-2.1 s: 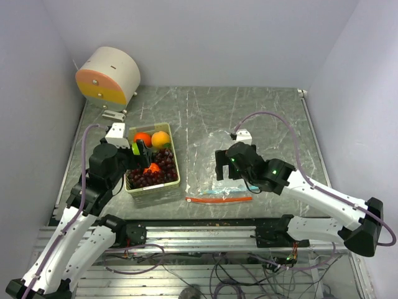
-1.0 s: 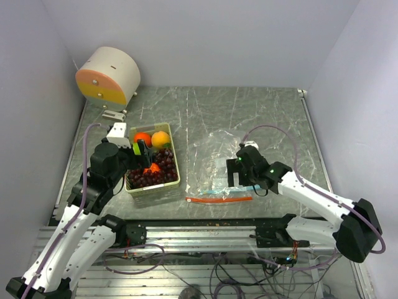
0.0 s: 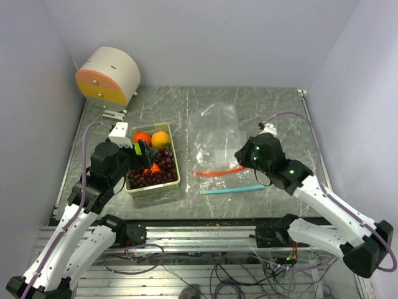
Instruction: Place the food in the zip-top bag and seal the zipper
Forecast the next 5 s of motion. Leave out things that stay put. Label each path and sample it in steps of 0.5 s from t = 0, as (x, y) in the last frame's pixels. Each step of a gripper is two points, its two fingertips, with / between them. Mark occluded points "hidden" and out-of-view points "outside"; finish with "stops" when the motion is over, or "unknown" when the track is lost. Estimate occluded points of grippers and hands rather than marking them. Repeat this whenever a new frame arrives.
clear bag with orange zipper: (217, 141) (241, 128) (237, 118) (220, 110) (213, 112) (228, 108) (224, 106) (214, 127) (188, 135) (191, 146) (191, 148)
robot's left gripper: (134, 149)/(154, 151) (153, 144)/(166, 148) (174, 143)/(177, 144) (178, 139)/(178, 139) (195, 135)/(195, 135) (203, 133)/(204, 133) (211, 131)/(211, 131) (210, 130)/(210, 130) (188, 145)/(188, 145) (188, 154)/(188, 154) (188, 155)/(188, 155)
robot's right gripper: (236, 154)/(237, 154) (239, 134)/(239, 134) (234, 117)/(234, 118) (218, 114)/(218, 114) (211, 116)/(211, 117) (210, 117)/(211, 118) (210, 119)/(211, 119) (230, 133)/(238, 138) (222, 127)/(236, 125) (196, 145)/(205, 138) (187, 143)/(195, 138)

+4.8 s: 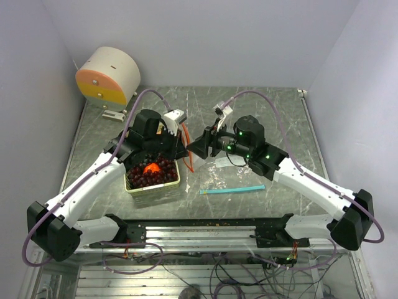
clear bag with orange zipper: (191, 148) (191, 148) (190, 138) (193, 135) (196, 136) (199, 136) (175, 129) (147, 135) (119, 135) (107, 137) (105, 139)
red grape bunch: (143, 178) (143, 178) (143, 178) (143, 178) (143, 178) (143, 178) (143, 178) (143, 178) (143, 178) (143, 178) (151, 179)
red-orange round fruit: (152, 170) (152, 170) (152, 170) (152, 170) (152, 170) (152, 170) (152, 170) (152, 170) (152, 170) (152, 170) (160, 171)
robot's left gripper: (188, 154)/(188, 154) (188, 157)/(188, 157) (184, 155)/(184, 155) (169, 136)/(176, 137) (177, 133)/(190, 138) (183, 140)/(183, 140) (156, 125)/(156, 125) (129, 131)/(129, 131) (101, 132)/(101, 132) (88, 137)/(88, 137) (88, 140)/(88, 140)
robot's right gripper: (187, 146)/(195, 140) (184, 143)/(191, 138) (202, 134)/(203, 133) (203, 145)/(204, 144) (201, 144)/(202, 143) (204, 140)/(205, 140) (209, 139)/(210, 139) (173, 145)/(189, 134) (179, 139)/(194, 134) (176, 164)/(187, 160) (174, 169)/(181, 166)

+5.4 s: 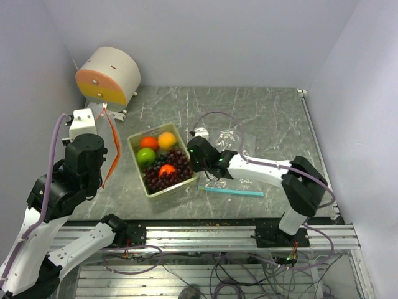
clear bag with orange zipper: (104, 141) (120, 147) (135, 151) (143, 154) (145, 155) (145, 155) (145, 155) (148, 155) stops
clear bag with blue zipper: (231, 164) (242, 167) stops
pale green fruit basket: (162, 160) (193, 151) (198, 151) stops
red grape bunch: (159, 181) (184, 169) (188, 168) (188, 169) (188, 169) (188, 168) (192, 161) (189, 163) stops
red grape bunch: (180, 163) (208, 159) (212, 160) stops
black grape bunch: (158, 164) (187, 156) (191, 156) (191, 156) (191, 156) (191, 156) (189, 160) stops
red-orange round fruit: (167, 172) (194, 164) (198, 163) (198, 164) (198, 164) (198, 164) (199, 167) stops
robot's left gripper: (87, 141)/(87, 141) (105, 145)/(105, 145) (131, 153)/(131, 153) (139, 154)/(139, 154) (140, 156)/(140, 156) (140, 156)/(140, 156) (141, 156)/(141, 156) (144, 155)/(144, 155) stops
robot's right gripper: (191, 163)/(192, 163) (221, 161)/(222, 161) (215, 154)/(231, 153) (184, 159)/(198, 154) (180, 167)/(194, 160) (184, 167)/(186, 166) (190, 150)/(191, 150) (196, 153)/(211, 149) (188, 158)/(206, 155) (176, 167)/(193, 162) (180, 163)/(188, 161)

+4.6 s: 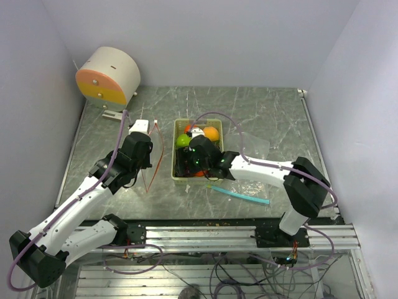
clear bag with orange zipper: (150, 156) (150, 156) (156, 155) (171, 157) (172, 160) (178, 150) (177, 153) (168, 152) (152, 156) (151, 164) (153, 164)
red grape bunch: (188, 165) (187, 164) (196, 145) (193, 144) (182, 143) (183, 150) (178, 157) (166, 159) (152, 167) (150, 173) (150, 173)
robot's left gripper: (145, 155)/(145, 155) (145, 155)/(145, 155) (154, 152)/(154, 152) (169, 152)/(169, 152) (174, 150)/(174, 150) (174, 147)/(174, 147) (172, 148)/(172, 148) (162, 149)/(162, 149) (136, 142)/(136, 142) (149, 158)/(149, 158) (150, 154)/(150, 154)
robot's right gripper: (175, 168)/(192, 163) (185, 161)/(187, 160) (195, 142)/(197, 142) (192, 141)/(194, 140) (181, 140)/(182, 139) (183, 147)/(184, 146) (177, 150)/(184, 146) (175, 146)/(193, 135) (196, 141)/(214, 137) (202, 155)/(218, 151) (209, 153)/(210, 153)

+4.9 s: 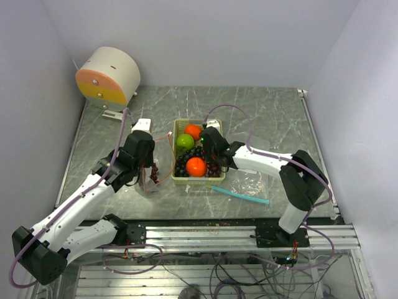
clear bag with orange zipper: (153, 164) (157, 162) (158, 162) (159, 162) (161, 160) (160, 158) (153, 164) (150, 168) stops
red grape bunch: (213, 162) (207, 148) (195, 143) (181, 143) (169, 144) (164, 154) (155, 165) (152, 172) stops
black grape bunch: (188, 159) (189, 159) (190, 159) (191, 159) (192, 158) (193, 158) (193, 158) (191, 159) (190, 159) (194, 152) (197, 155)
red-orange round fruit: (196, 167) (196, 167) (197, 167) (197, 167) (197, 167) (197, 167) (197, 167) (197, 167) (199, 168) (201, 167) (204, 168)
robot's left gripper: (150, 154)/(150, 154) (155, 148)/(155, 148) (162, 147)/(162, 147) (162, 148)/(162, 148) (161, 146)/(161, 146) (156, 144)/(156, 144) (139, 141)/(139, 141) (143, 145)/(143, 145) (141, 146)/(141, 146) (142, 146)/(142, 146) (146, 145)/(146, 145)
robot's right gripper: (209, 154)/(210, 154) (209, 135)/(210, 134) (197, 124)/(198, 124) (179, 117)/(180, 117) (169, 135)/(170, 135) (168, 143)/(186, 135) (187, 139)/(207, 137) (191, 152)/(209, 149) (196, 152)/(198, 152) (200, 136)/(201, 136) (201, 147)/(202, 146)

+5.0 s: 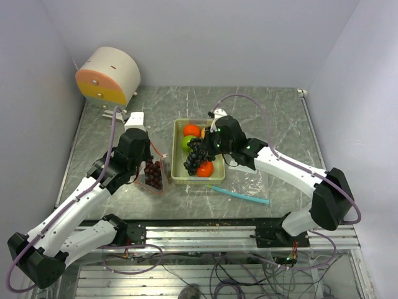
clear bag with orange zipper: (152, 169) (153, 170) (154, 170) (157, 157) (156, 158) stops
red grape bunch: (148, 175) (148, 177) (149, 178) (152, 163) (148, 164) (144, 168) stops
red grape bunch: (154, 174) (156, 175) (158, 175) (157, 160) (157, 160) (158, 162) (157, 160) stops
black grape bunch: (198, 155) (187, 148) (175, 143) (185, 136) (188, 139) (183, 148) (173, 158) (167, 165) (167, 157) (171, 157) (182, 163)
robot's left gripper: (146, 145)/(146, 145) (150, 145)/(150, 145) (154, 144)/(154, 144) (145, 130)/(145, 130) (148, 139)/(148, 139) (151, 136)/(151, 136) (153, 135)/(153, 135) (156, 135)/(156, 135) (157, 139)/(157, 139) (157, 140)/(157, 140) (157, 144)/(157, 144)
robot's right gripper: (201, 146)/(202, 146) (194, 140)/(195, 140) (178, 131)/(179, 131) (187, 125)/(188, 125) (191, 129)/(192, 129) (187, 134)/(189, 134) (176, 147)/(177, 147) (168, 157)/(169, 156) (164, 140)/(166, 140) (163, 144)/(168, 143) (167, 142)/(187, 137)

